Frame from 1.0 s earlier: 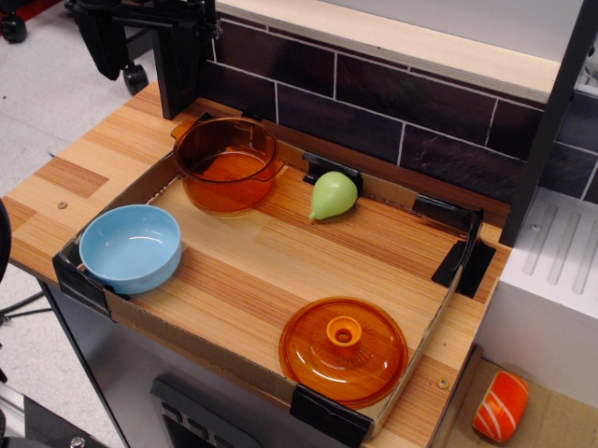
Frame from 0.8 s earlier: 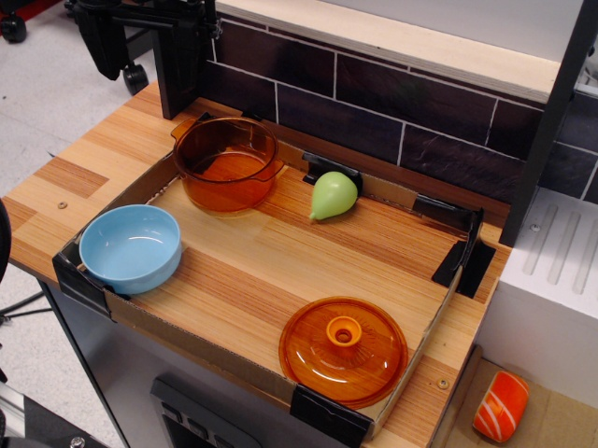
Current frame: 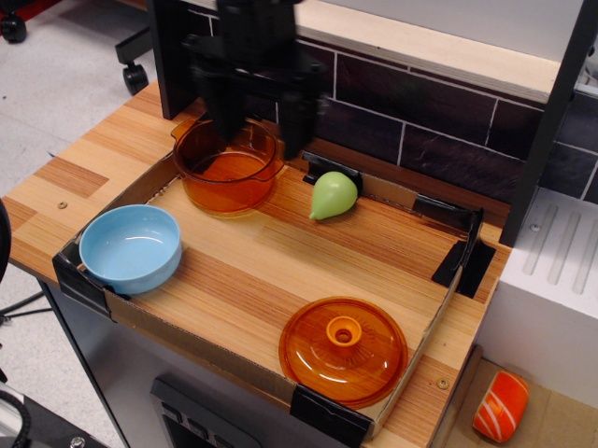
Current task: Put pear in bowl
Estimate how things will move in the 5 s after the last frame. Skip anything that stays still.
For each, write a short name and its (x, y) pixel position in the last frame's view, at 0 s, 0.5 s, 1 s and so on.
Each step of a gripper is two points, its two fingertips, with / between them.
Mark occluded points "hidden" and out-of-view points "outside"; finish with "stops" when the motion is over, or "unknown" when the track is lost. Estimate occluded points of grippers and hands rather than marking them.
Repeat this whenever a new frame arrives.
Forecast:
green pear: (334, 195) (334, 195) (334, 195) (339, 198) (340, 201) (333, 181) (263, 158) (176, 188) (121, 228) (127, 242) (133, 257)
black gripper: (230, 138)/(292, 157) (278, 156)/(337, 174) (312, 180)/(365, 198) (316, 193)/(369, 214) (320, 205)/(365, 224) (314, 184)/(362, 204) (243, 161)/(292, 182) (166, 187)/(202, 212) (119, 224)/(147, 253) (139, 179)/(174, 208) (159, 134)/(201, 162)

